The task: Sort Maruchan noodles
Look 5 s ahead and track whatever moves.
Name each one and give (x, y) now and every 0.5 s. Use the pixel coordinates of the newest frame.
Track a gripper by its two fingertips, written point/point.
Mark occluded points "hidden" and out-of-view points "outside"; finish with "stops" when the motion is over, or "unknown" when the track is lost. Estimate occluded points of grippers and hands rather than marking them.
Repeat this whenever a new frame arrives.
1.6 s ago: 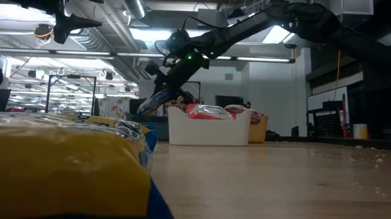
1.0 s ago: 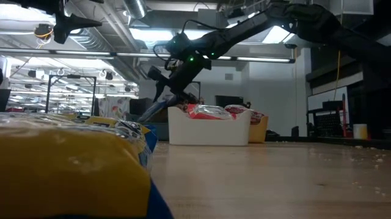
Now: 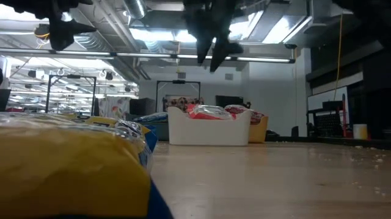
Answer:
blue Maruchan ramen packet: (64, 167) (79, 159) (94, 151) (129, 145) (138, 144) (149, 144) (166, 146) (183, 147) (197, 147) (194, 140) (185, 136)
robot's left gripper: (95, 30)/(93, 6) (90, 53)/(82, 23) (85, 64)/(76, 32) (92, 68)/(85, 40) (115, 93)/(111, 72) (108, 148)/(104, 134) (100, 150)/(100, 125) (121, 122)/(121, 95) (153, 101)/(146, 76) (170, 144)/(165, 129) (159, 153)/(154, 139)
robot's right gripper: (198, 66)/(209, 73) outside (62, 147)/(122, 154) (149, 133)/(169, 131) (171, 15)/(194, 32) (186, 5)/(218, 25) (193, 80)/(227, 104) (203, 88)/(236, 110) (217, 85)/(257, 111) (227, 70)/(271, 98) (199, 70)/(234, 94)

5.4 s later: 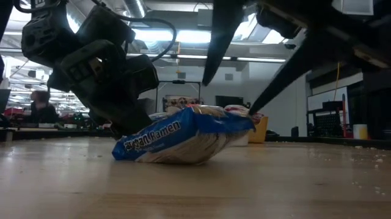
blue Maruchan ramen packet: (185, 135) (181, 136) (181, 141) (181, 140) (181, 144) (183, 145) (167, 144) (155, 144) (159, 131) (162, 134) (160, 138)
robot's left gripper: (153, 161)/(149, 148) (148, 164)/(144, 152) (145, 167)/(141, 154) (144, 167)/(141, 154) (144, 166)/(143, 153) (145, 166)/(145, 152) (149, 165)/(151, 151) (145, 122)/(147, 107) (141, 148)/(139, 132) (136, 161)/(136, 148) (133, 166)/(134, 154)
robot's right gripper: (205, 85)/(244, 110) (186, 109)/(218, 131) (184, 124)/(218, 148) (178, 106)/(208, 133) (187, 87)/(219, 124) (188, 104)/(218, 138) (200, 74)/(237, 112) (253, 65)/(298, 98) (250, 68)/(290, 99) (222, 72)/(252, 99) (195, 102)/(224, 134)

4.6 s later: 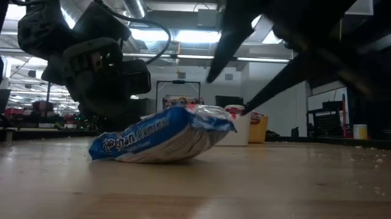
blue Maruchan ramen packet: (162, 135) (160, 139) (157, 142) (145, 137) (129, 103) (138, 83) (159, 85) (160, 101) (159, 107) (160, 109) (161, 111)
robot's left gripper: (134, 163)/(134, 150) (133, 166)/(133, 155) (133, 167)/(133, 155) (129, 139)/(130, 122) (129, 63)/(130, 40) outside outside outside outside outside outside
robot's right gripper: (212, 82)/(242, 110) (195, 100)/(223, 132) (174, 129)/(196, 158) (171, 133)/(178, 142) (163, 102)/(164, 104) (155, 57)/(155, 58) (173, 79)/(174, 79) (167, 94)/(168, 95) (170, 101)/(172, 104) (174, 98)/(180, 105) (183, 74)/(189, 82)

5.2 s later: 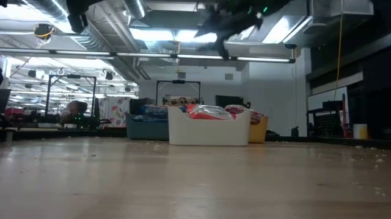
robot's left gripper: outside outside outside (95, 41)/(84, 23) (94, 35)/(81, 17) (94, 47)/(82, 31) (101, 54)/(92, 39) (98, 52)/(88, 39) stops
robot's right gripper: (189, 44)/(193, 53) outside outside (310, 16)/(299, 30) outside (317, 22)/(307, 35) (311, 33)/(303, 45) (310, 49)/(303, 61) stops

